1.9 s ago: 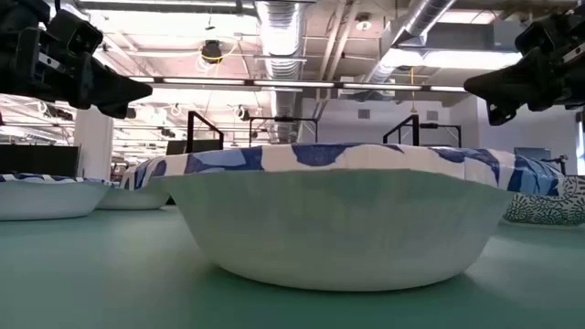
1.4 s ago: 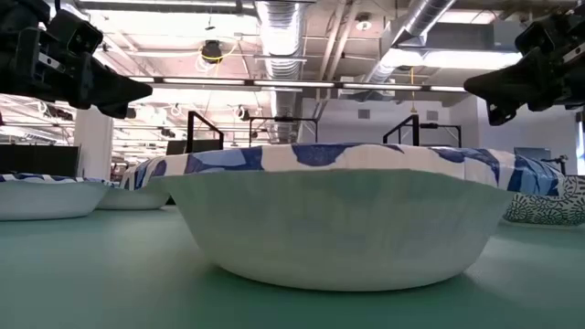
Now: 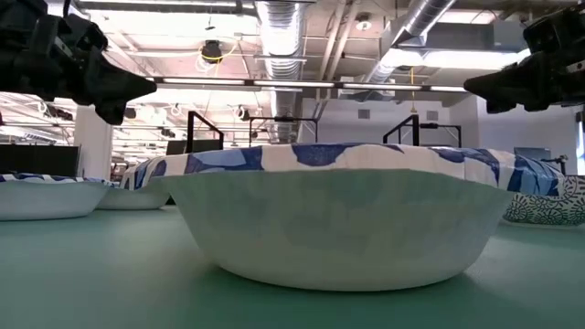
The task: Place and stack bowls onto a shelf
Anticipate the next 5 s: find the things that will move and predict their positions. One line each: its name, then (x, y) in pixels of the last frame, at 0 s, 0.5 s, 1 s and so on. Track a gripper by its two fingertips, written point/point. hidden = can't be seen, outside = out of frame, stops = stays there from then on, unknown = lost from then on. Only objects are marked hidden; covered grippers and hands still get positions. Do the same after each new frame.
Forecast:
blue-patterned paper bowl: (131, 196) (131, 196) (131, 196) (131, 196) (132, 193) (135, 192) (134, 188) (128, 170) (121, 152) (181, 111) (251, 88)
robot's left gripper: (154, 89)/(154, 88) (156, 113)/(156, 112) (132, 142)/(150, 138) (147, 160)/(163, 162) (129, 176)/(144, 181) (132, 183)/(142, 187) (132, 187)/(142, 188) (128, 192)/(132, 193) (126, 145)/(126, 145) (183, 52)/(183, 52) (242, 75)/(242, 75)
robot's right gripper: (467, 90)/(465, 91) (451, 91)/(451, 94) (433, 128)/(437, 136) (423, 119)/(429, 131) (426, 125)/(431, 136) (423, 121)/(428, 129) (424, 124)/(430, 133) (424, 122)/(430, 133) (424, 122)/(429, 130) (425, 121)/(428, 128) (422, 114)/(425, 121)

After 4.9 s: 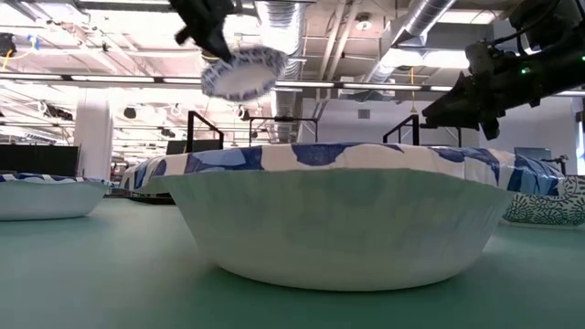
blue-patterned paper bowl: (243, 73) (276, 121) (295, 127) (316, 109) (337, 90) (342, 111) hidden hidden hidden hidden hidden
robot's left gripper: (231, 63)/(231, 63) (259, 118)/(259, 118) (281, 110)/(281, 110) (321, 66)/(321, 66) (324, 56)/(325, 56) (292, 81)/(299, 85) (271, 97)/(277, 103) (239, 92)/(245, 97) (199, 70)/(205, 73) (121, 143)/(125, 147) (86, 167)/(85, 170)
robot's right gripper: (422, 114)/(425, 121) (423, 116)/(426, 123) (416, 94)/(418, 102) (388, 48)/(394, 61) (365, 65)/(370, 69) (364, 99)/(364, 99) (359, 147)/(360, 147) (357, 149)/(363, 149) (347, 102)/(354, 105) (330, 71)/(332, 78) (316, 92)/(317, 99)

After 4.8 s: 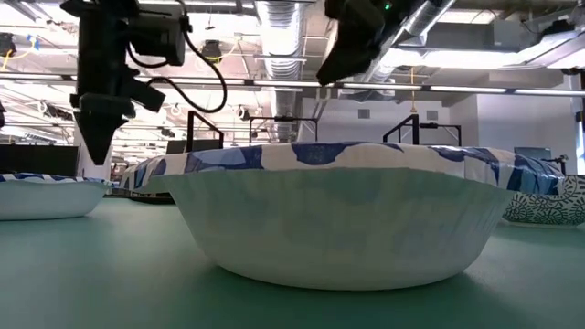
blue-patterned paper bowl: (38, 196) (38, 196) (52, 191) (75, 196) (78, 190) (80, 197) (191, 143) (258, 98) (291, 98) (321, 117) (346, 135)
robot's left gripper: (97, 160)/(99, 163) (71, 180)/(67, 184) (93, 185)/(93, 185) (124, 166)/(124, 166) (113, 181)/(112, 182) (107, 185)/(107, 185) (184, 116)/(184, 116) (230, 59)/(230, 59) (247, 37)/(248, 38) (240, 34)/(247, 37) (252, 34)/(258, 34)
robot's right gripper: (317, 81)/(319, 87) (315, 89)/(316, 95) (322, 96)/(323, 102) (322, 96)/(324, 103) (326, 89)/(325, 99) (316, 78)/(316, 89) (295, 60)/(298, 73) (289, 58)/(294, 70) (310, 85)/(311, 85) (359, 118)/(359, 118) (357, 144)/(357, 145)

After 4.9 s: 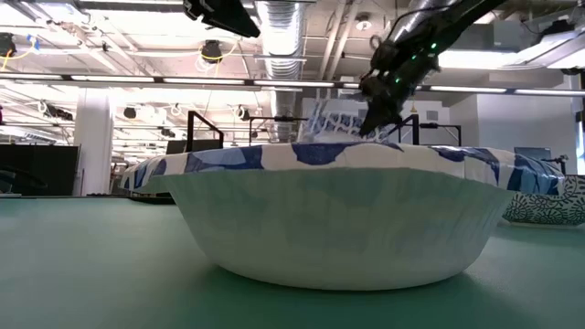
blue-patterned paper bowl: hidden hidden hidden hidden hidden hidden hidden (103, 133) (172, 98) (248, 58) (252, 58)
robot's left gripper: (252, 33)/(259, 34) (250, 37)/(256, 38) (228, 66)/(231, 67) (173, 105)/(167, 99) (25, 118)/outside outside outside (94, 121)/(94, 121) (169, 61)/(169, 61) (222, 28)/(222, 28) (227, 20)/(227, 20)
robot's right gripper: (360, 137)/(361, 138) (352, 140)/(356, 144) (342, 120)/(349, 128) (333, 60)/(333, 72) (349, 71)/(348, 84) (343, 74)/(342, 85) (340, 75)/(340, 85) (343, 73)/(343, 84) (325, 68)/(326, 80) (352, 17)/(356, 25) outside

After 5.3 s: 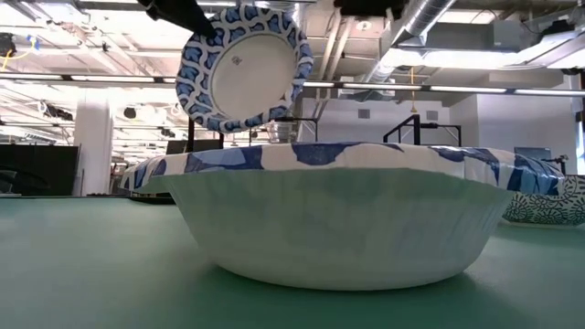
blue-patterned paper bowl: (244, 69) (251, 63) (259, 58) (266, 53) (271, 58) (269, 61) (267, 64) (271, 66) (295, 88) (325, 112) (341, 130)
robot's left gripper: (218, 34)/(218, 34) (215, 36)/(215, 36) (226, 29)/(226, 29) (233, 23)/(233, 23) (239, 27)/(239, 27) (238, 28)/(238, 28) (236, 35)/(236, 35) (239, 36)/(239, 36) (250, 56)/(254, 55) (251, 65)/(260, 63) (259, 60)/(267, 57)
robot's right gripper: (333, 7)/(339, 16) (315, 38)/(324, 44) (311, 13)/(319, 22) outside/(318, 5) (313, 41)/(321, 44) (316, 61)/(319, 61) (312, 24)/(317, 25) (303, 50)/(313, 51) (315, 60)/(315, 60) (349, 104)/(349, 104) (364, 123)/(364, 123)

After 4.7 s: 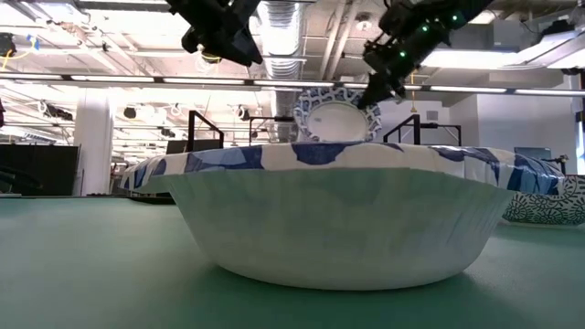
blue-patterned paper bowl: (336, 118) (343, 134) hidden hidden hidden hidden hidden hidden hidden hidden hidden
blue-patterned paper bowl: (341, 214) (341, 214) (341, 214) (341, 214) (341, 214) (341, 214) (339, 212) (335, 206) (330, 200) (297, 207) (283, 210)
robot's left gripper: (253, 62)/(261, 60) (261, 58)/(269, 55) (262, 61)/(269, 59) (264, 65)/(264, 59) (271, 115)/(264, 108) (285, 145)/(278, 134) (270, 146)/(262, 136) (255, 173)/(252, 170) (257, 176)/(257, 176) (261, 157)/(261, 157) (257, 123)/(256, 123)
robot's right gripper: (358, 108)/(358, 108) (361, 137)/(362, 138) (359, 120)/(367, 127) (352, 88)/(355, 98) (367, 69)/(370, 78) (377, 80)/(381, 89) (383, 65)/(387, 76) (383, 67)/(387, 78) stops

